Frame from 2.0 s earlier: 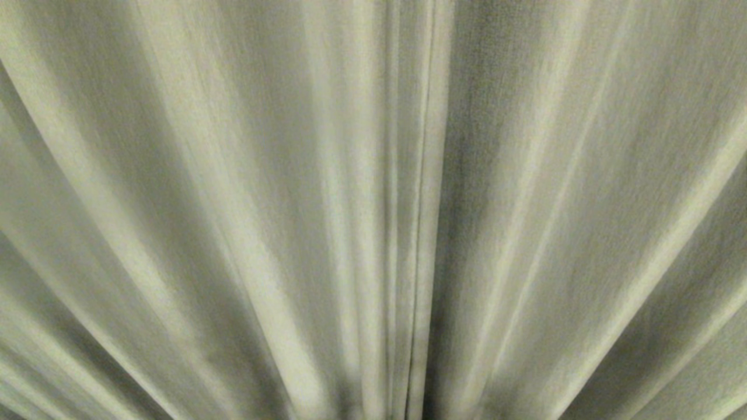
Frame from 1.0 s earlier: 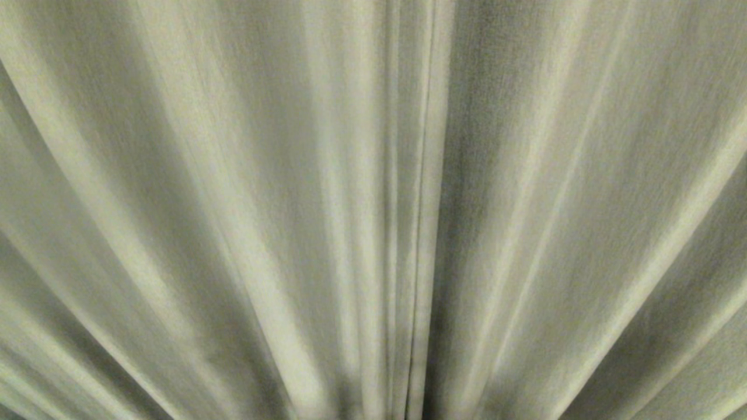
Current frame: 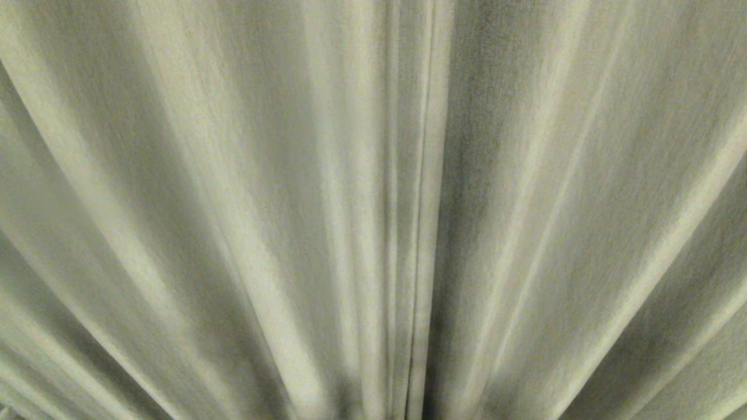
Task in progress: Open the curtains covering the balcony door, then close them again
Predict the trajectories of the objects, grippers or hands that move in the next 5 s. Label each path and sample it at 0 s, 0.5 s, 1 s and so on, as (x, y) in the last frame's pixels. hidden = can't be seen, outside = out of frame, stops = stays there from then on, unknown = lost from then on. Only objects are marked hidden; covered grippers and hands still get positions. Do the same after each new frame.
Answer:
robot's left gripper: outside outside outside outside (43, 362) (157, 278) (269, 207) (344, 151) (389, 150) (387, 158) (367, 157)

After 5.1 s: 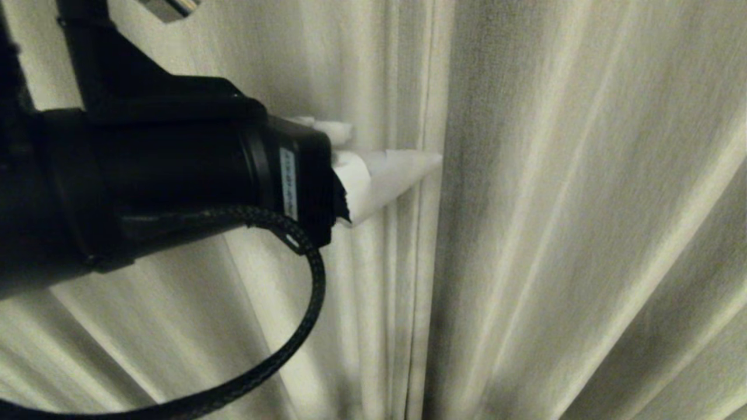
beige pleated curtain: (217, 207) (217, 207) (217, 207) (213, 209) (205, 210) (203, 210) (210, 210) (214, 210) (212, 210) (203, 212) (192, 217)
beige pleated curtain: (587, 212) (587, 212) (588, 212) (586, 212) (577, 212) (577, 212) (584, 213) (588, 213) (584, 212) (576, 211) (569, 209)
robot's left gripper: (361, 155) (364, 155) (388, 113) (386, 95) (343, 63) (319, 59) (348, 38) (366, 48) (374, 52) (374, 57) (336, 47)

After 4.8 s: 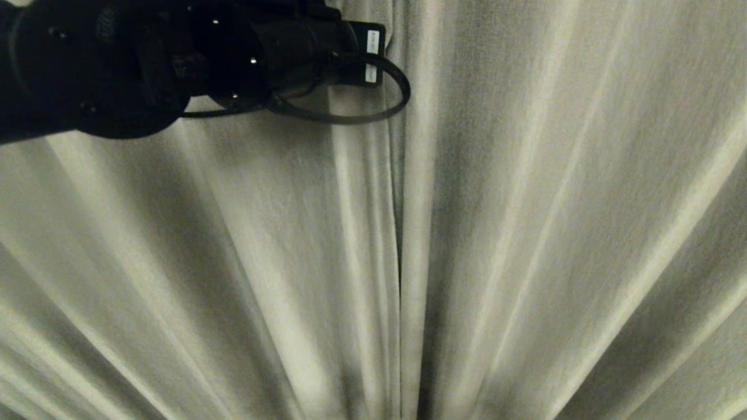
beige pleated curtain: (200, 213) (180, 221) (161, 226) (142, 232) (123, 237) (130, 234) (130, 236) (114, 252) (92, 281) (79, 306) (80, 318)
beige pleated curtain: (574, 210) (560, 207) (557, 207) stops
white sheer curtain: hidden (201, 205) (199, 205) (198, 204) (196, 203) (196, 203) (195, 203) (190, 202) (183, 200) (170, 200) (155, 205)
robot's left gripper: (358, 55) (294, 30) (225, 9) (155, 1) (124, 6) (154, 18) (150, 11) outside outside stops

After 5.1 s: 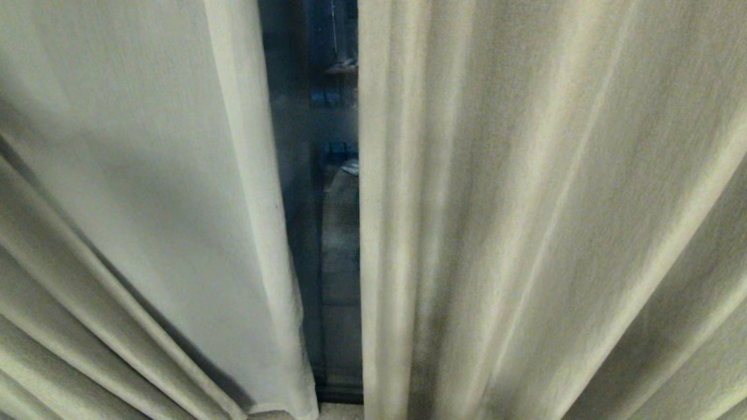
beige pleated curtain: (81, 321) (72, 333) (63, 346) (60, 333) (64, 323) (74, 309) (83, 296) (73, 322) (60, 348) (48, 372) (38, 384)
beige pleated curtain: (554, 209) (587, 221) (633, 237) (670, 270) (682, 299) (682, 317) (687, 342) (699, 365) (711, 383) (722, 399) (727, 404)
white sheer curtain: (152, 207) (152, 209) (144, 213) (137, 217) (144, 215) (149, 215) (152, 215) (146, 216) (144, 216) (143, 217) (150, 217)
robot's left gripper: outside outside outside outside outside outside outside outside outside (11, 397) outside

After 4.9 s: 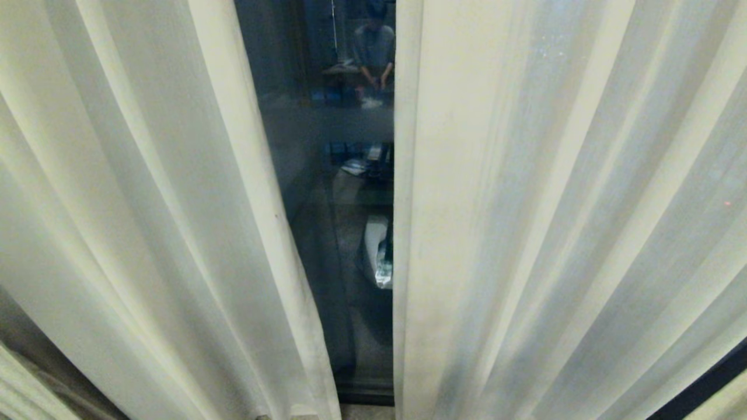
beige pleated curtain: (37, 385) (42, 378) (40, 381) (33, 387) (28, 392) stops

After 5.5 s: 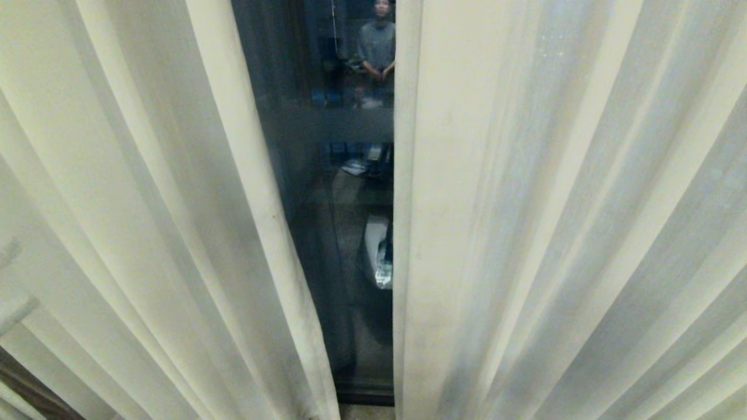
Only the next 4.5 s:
robot's left gripper: outside (79, 252) (142, 150) (168, 117) (192, 93) (209, 78) (228, 69) (237, 75) stops

